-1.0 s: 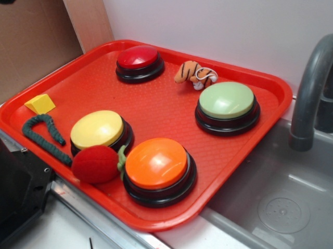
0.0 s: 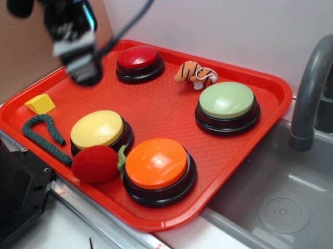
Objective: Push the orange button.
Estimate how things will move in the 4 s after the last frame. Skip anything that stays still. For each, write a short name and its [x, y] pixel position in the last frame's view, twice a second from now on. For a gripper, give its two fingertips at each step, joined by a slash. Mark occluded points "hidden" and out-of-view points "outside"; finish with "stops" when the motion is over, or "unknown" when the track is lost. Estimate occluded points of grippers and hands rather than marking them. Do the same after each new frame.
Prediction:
robot's right gripper: [100, 45]/[102, 79] [129, 115]/[123, 150] [129, 119]/[124, 155] [147, 142]/[142, 184] [160, 148]/[152, 188] [155, 147]/[151, 187] [145, 129]/[145, 167] [133, 121]/[137, 156] [132, 106]/[139, 140]

